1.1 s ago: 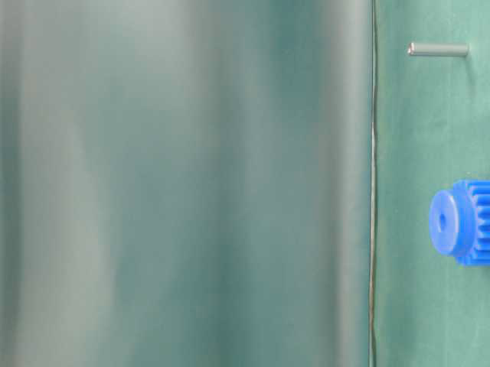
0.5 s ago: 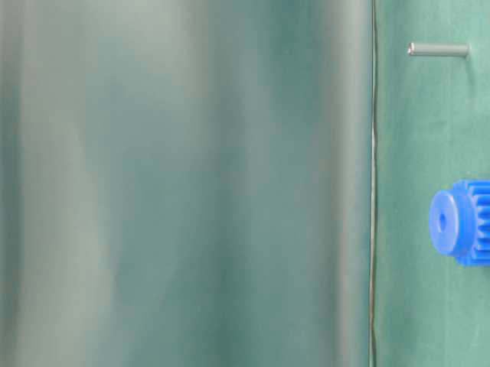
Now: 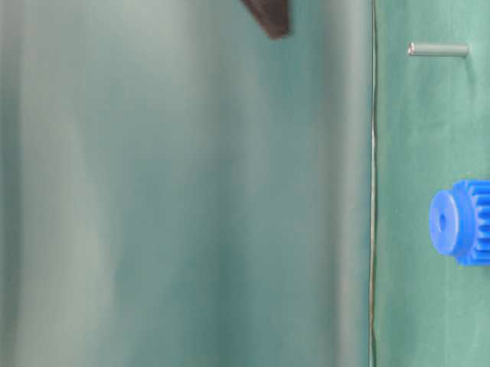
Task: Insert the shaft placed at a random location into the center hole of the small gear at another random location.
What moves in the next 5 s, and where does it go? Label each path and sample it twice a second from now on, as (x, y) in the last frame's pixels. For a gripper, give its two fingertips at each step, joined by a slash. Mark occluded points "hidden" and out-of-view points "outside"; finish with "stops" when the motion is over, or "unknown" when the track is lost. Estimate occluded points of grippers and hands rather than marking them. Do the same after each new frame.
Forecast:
silver metal shaft: (439, 50) (439, 50) (434, 50) (426, 51) (416, 56) (397, 80) (377, 104) (387, 174) (396, 218) (399, 222) (409, 223)
black robot gripper: (286, 33)/(276, 36) (385, 52)/(366, 48) (416, 59)/(399, 54) (405, 60)/(395, 55) (392, 65)/(388, 62) (372, 90)/(369, 86) (352, 114)/(349, 111) (361, 185)/(358, 181) (367, 230)/(364, 226) (370, 236)/(367, 232) (381, 238)/(378, 234)

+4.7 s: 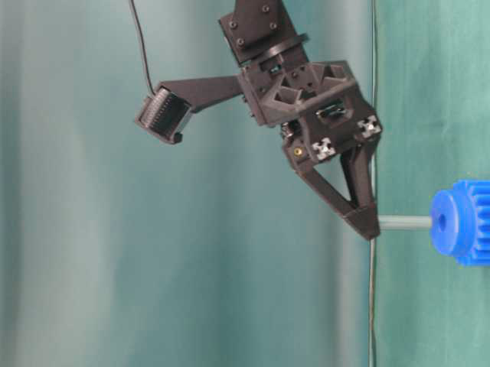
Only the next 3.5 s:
silver metal shaft: (401, 222) (415, 223) (397, 224) (400, 223) (424, 223) (433, 224) hidden hidden
black robot gripper: (372, 236)/(369, 232) (387, 240)/(384, 236) (369, 239)/(366, 235) (372, 239)/(368, 235) (395, 239)/(392, 235) (419, 239)/(415, 235) (439, 238)/(435, 234) (439, 239)/(435, 235)

